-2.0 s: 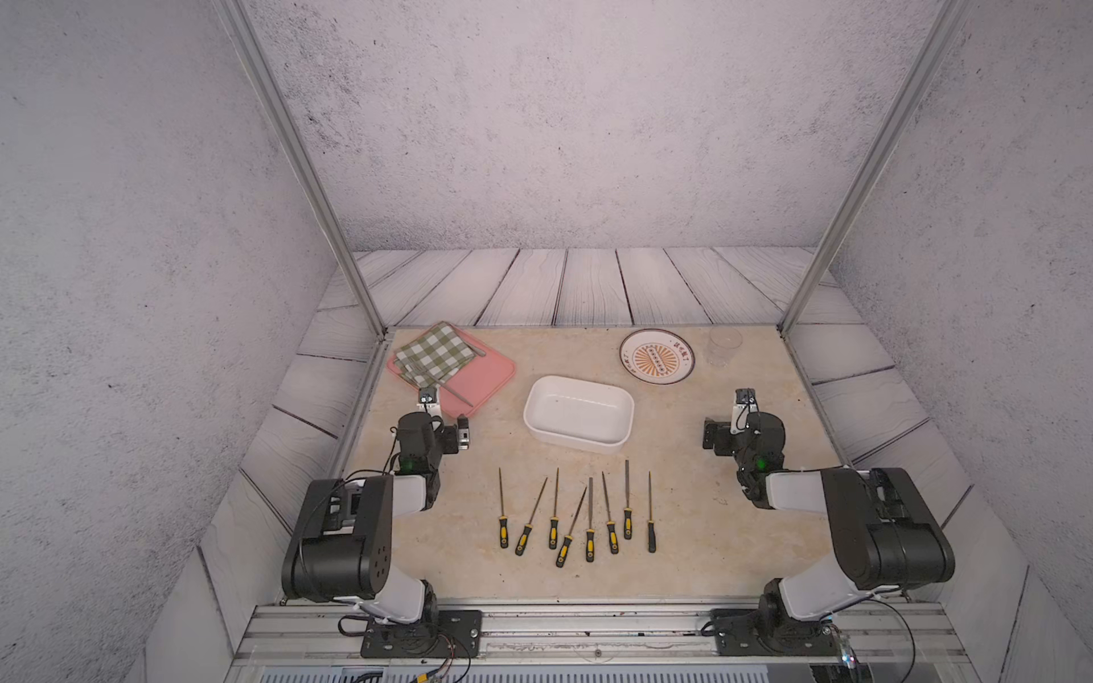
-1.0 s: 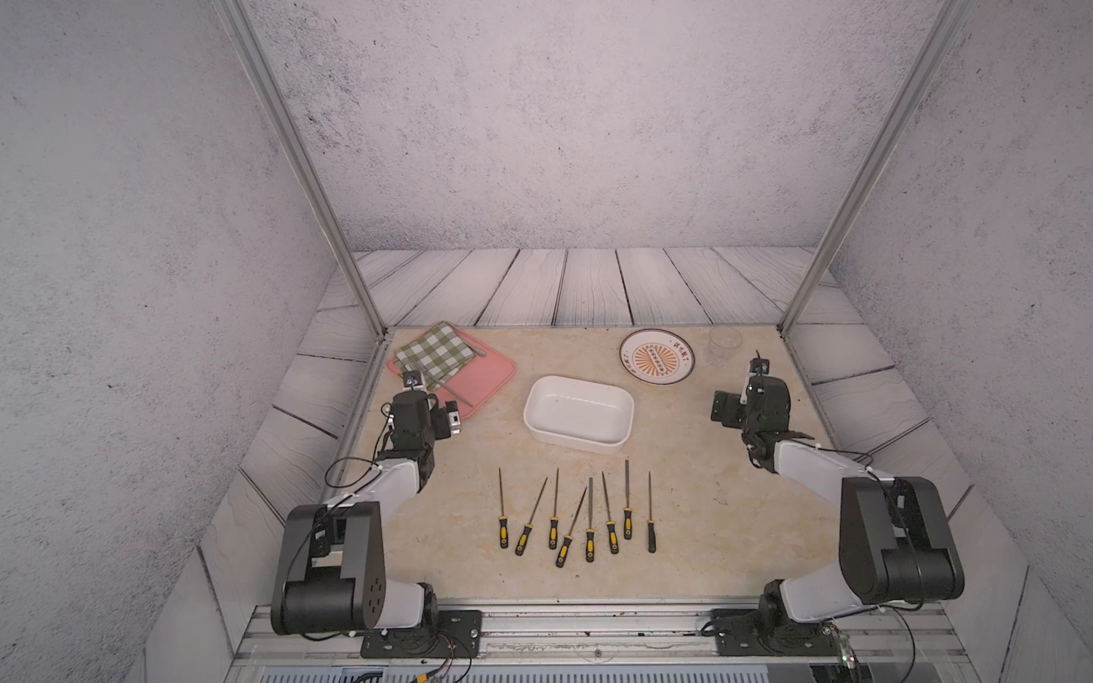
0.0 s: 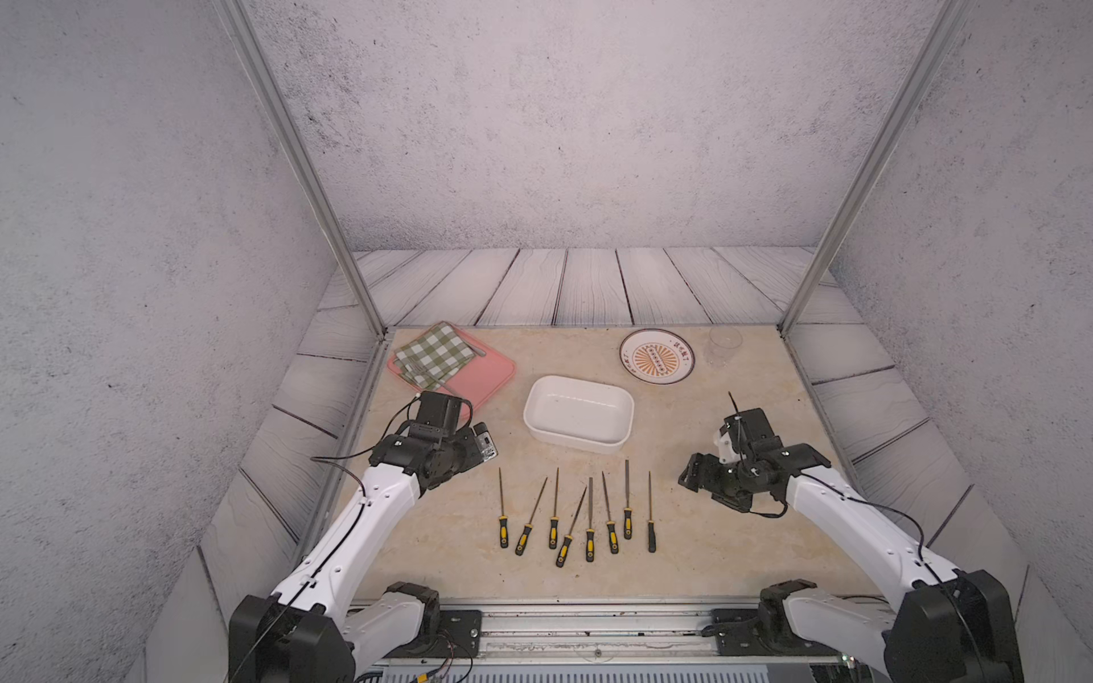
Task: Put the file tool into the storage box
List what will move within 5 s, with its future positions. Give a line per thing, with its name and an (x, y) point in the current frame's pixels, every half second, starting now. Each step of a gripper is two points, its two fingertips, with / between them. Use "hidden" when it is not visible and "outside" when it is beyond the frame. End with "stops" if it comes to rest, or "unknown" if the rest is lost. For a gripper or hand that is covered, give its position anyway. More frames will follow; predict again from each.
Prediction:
file with black and yellow handle: (651, 514) (651, 514) (651, 514) (651, 514) (651, 514) (652, 514) (654, 514) (657, 514) (660, 510) (667, 499) (639, 439)
robot's left gripper: (449, 466)/(490, 445) (463, 464)/(505, 445) (463, 464)/(506, 445) (465, 466)/(508, 448) (465, 471)/(508, 454) (463, 476)/(507, 458) (464, 480)/(508, 462) (466, 481)/(510, 463) (466, 482)/(510, 464) (466, 468)/(509, 448) (480, 426)/(521, 405)
robot's right gripper: (680, 482)/(712, 497) (659, 504)/(687, 515) (646, 524)/(671, 531) (652, 531)/(670, 533) (664, 529)/(680, 530) (646, 529)/(668, 531) (655, 531)/(676, 532) (656, 531)/(677, 531) (657, 537)/(675, 535) (670, 524)/(677, 523) (661, 459)/(667, 456)

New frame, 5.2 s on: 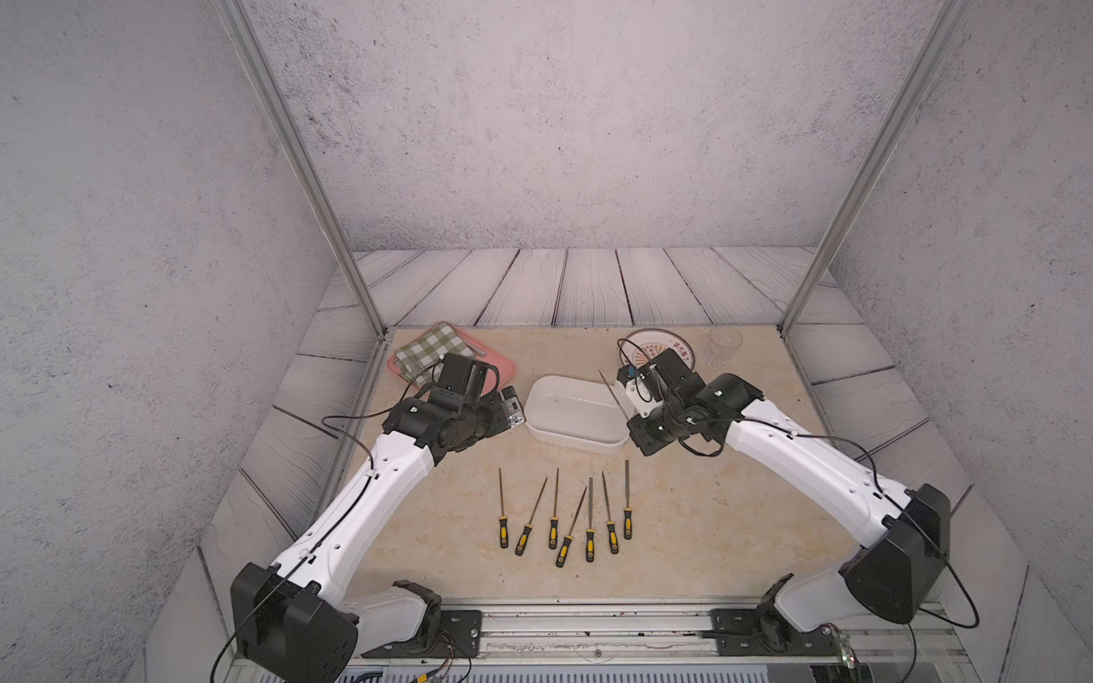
file with black and yellow handle: (627, 413) (582, 407) (573, 411) (574, 417) (576, 427) stops
robot's left gripper: (478, 428)/(520, 408) (458, 441)/(501, 421) (453, 459)/(496, 439) (461, 454)/(504, 435) (465, 454)/(507, 435) (466, 451)/(508, 432) (484, 424)/(523, 407) (485, 436)/(523, 416) (487, 436)/(526, 420) stops
robot's right gripper: (632, 437)/(637, 434) (589, 425)/(592, 420) (589, 426)/(591, 421) (590, 432)/(592, 428) (591, 441)/(598, 430) (584, 424)/(597, 410) (624, 425)/(650, 419) (639, 500)/(665, 500) (632, 510)/(657, 514) (625, 509)/(651, 512) (618, 519)/(644, 520)

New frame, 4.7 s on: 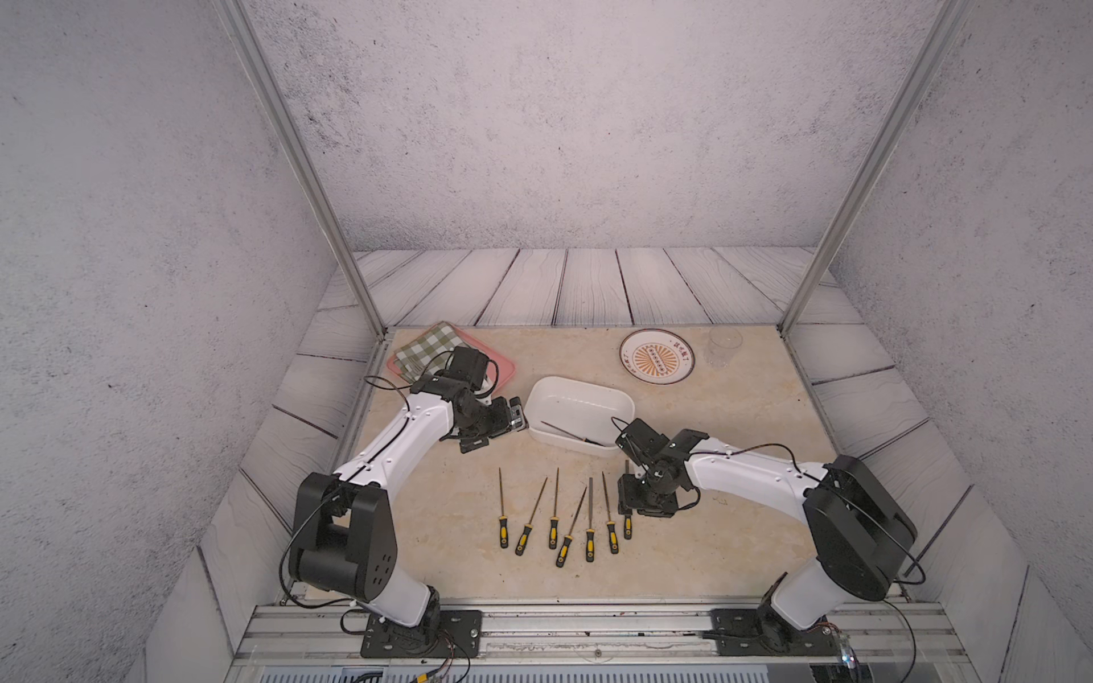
file with black and yellow handle: (627, 502) (627, 502) (631, 502) (643, 501) (661, 492) (662, 461) (631, 410) (601, 407) (577, 416) (570, 424) (570, 427)
robot's left gripper: (488, 442)/(527, 425) (489, 444)/(528, 428) (490, 443)/(528, 428) (491, 442)/(529, 426) (495, 436)/(532, 419) (499, 420)/(536, 404) (493, 417)/(530, 401) (479, 420)/(517, 403) (477, 427)/(515, 409) stops
robot's right gripper: (619, 512)/(645, 514) (622, 522)/(648, 522) (625, 523)/(648, 523) (639, 523)/(648, 522) (665, 516)/(671, 516) (668, 476)/(675, 475) (635, 434)/(641, 431) (604, 416)/(609, 412) (596, 434)/(599, 430) (586, 434)/(589, 429) (581, 438)/(587, 430)

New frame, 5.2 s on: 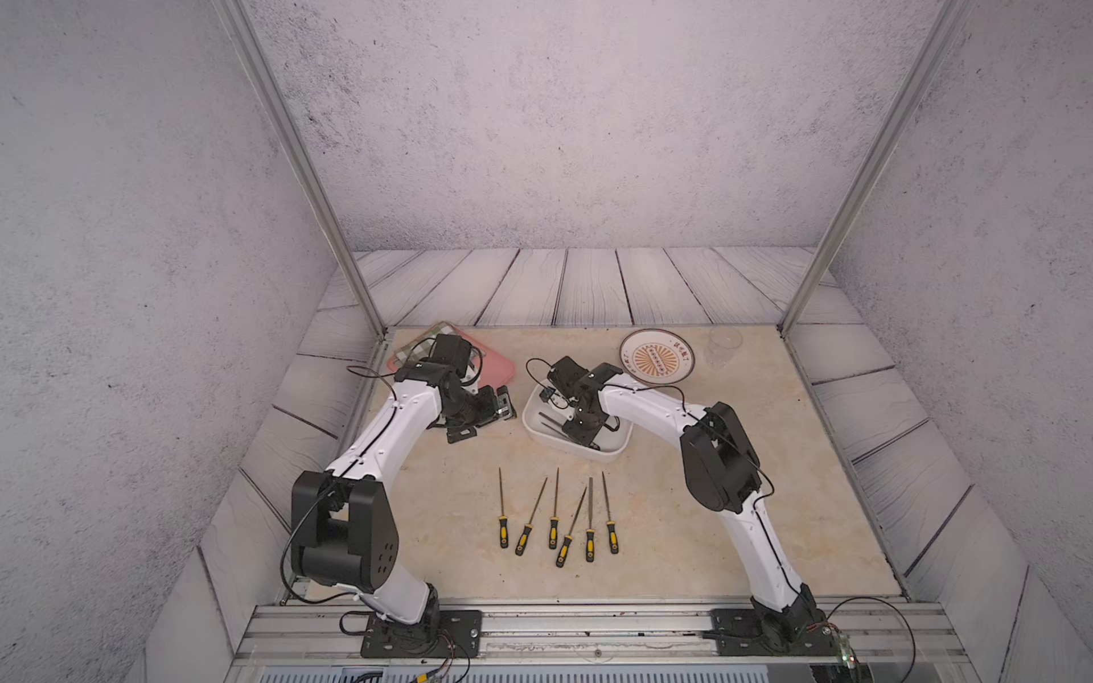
file with black and yellow handle: (610, 516) (610, 516) (610, 516) (610, 516) (610, 516) (610, 516) (610, 516) (611, 515) (612, 513) (618, 509) (623, 493)
robot's left gripper: (476, 433)/(515, 416) (480, 428)/(518, 410) (486, 424)/(522, 405) (491, 447)/(528, 428) stops
robot's right gripper: (578, 439)/(588, 426) (575, 416)/(589, 403) (608, 429)/(626, 421) (630, 494)/(650, 490) (616, 529)/(638, 526) (603, 534)/(625, 530) (600, 538)/(621, 532) (612, 537)/(621, 533) (617, 533)/(624, 529) (625, 526)/(631, 523) (634, 517)/(639, 514)

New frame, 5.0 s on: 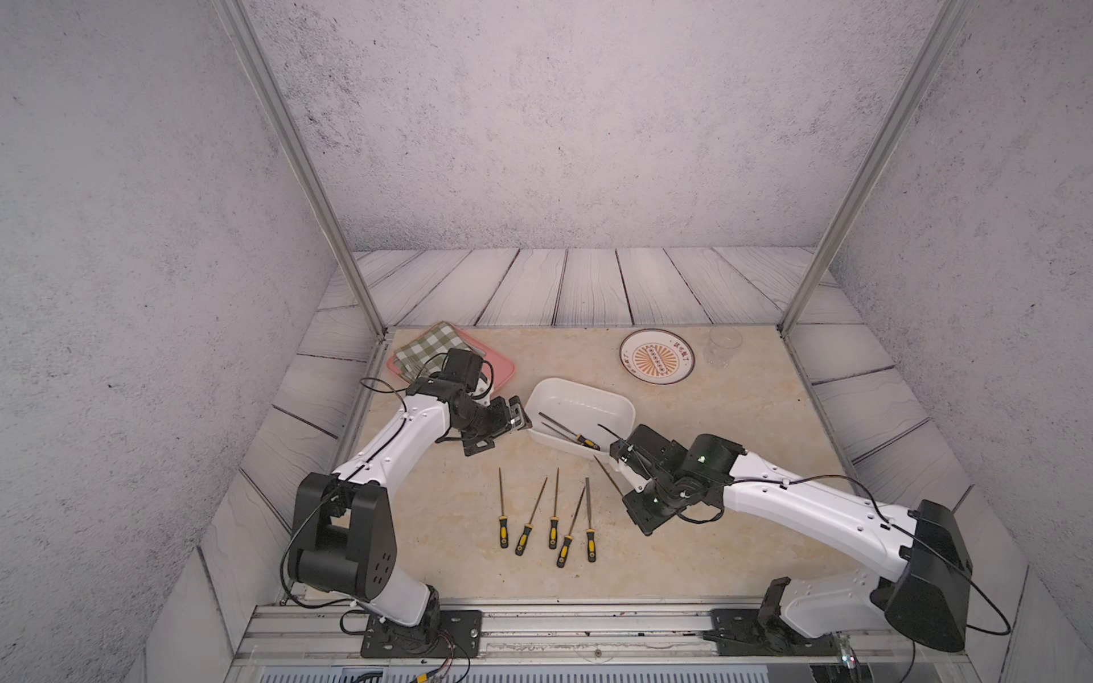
file with black and yellow handle: (623, 493) (617, 468) (597, 432) (582, 416) (576, 420) stops
robot's left gripper: (495, 444)/(531, 425) (495, 439)/(531, 420) (492, 435)/(528, 415) (486, 434)/(523, 415) (484, 424)/(521, 405) (485, 424)/(521, 405) (487, 422)/(523, 402) (493, 417)/(527, 396) (495, 433)/(529, 412) (492, 443)/(528, 422) (490, 444)/(526, 423)
robot's right gripper: (634, 517)/(639, 514) (630, 487)/(635, 482) (611, 446)/(615, 441) (598, 428)/(601, 424) (591, 433)/(594, 429) (584, 438)/(593, 426) (580, 420)/(593, 410) (608, 445)/(627, 439) (619, 492)/(641, 491) (612, 510)/(634, 510) (602, 525)/(623, 524)

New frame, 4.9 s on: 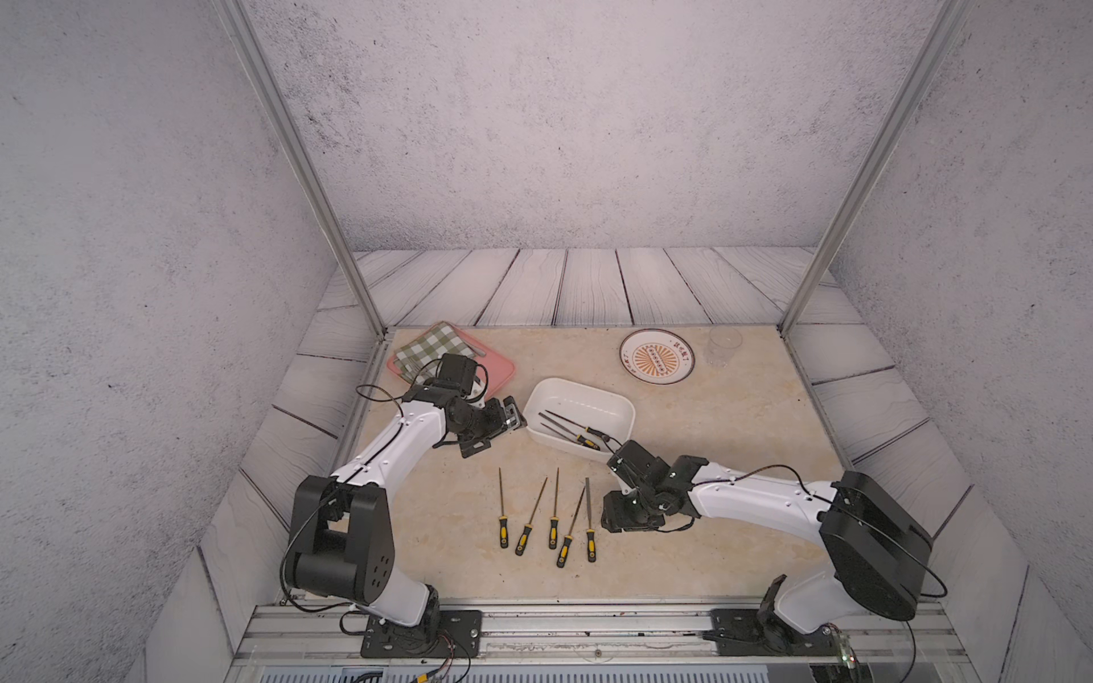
robot's right gripper: (603, 524)/(624, 523) (585, 521)/(606, 519) (578, 543)/(600, 536) (581, 543)/(603, 536) (589, 544)/(603, 539) (612, 536)/(619, 533) (622, 511)/(629, 507) (608, 465)/(613, 460) (601, 444)/(604, 440) (595, 443)/(610, 431) (609, 517)/(630, 510)

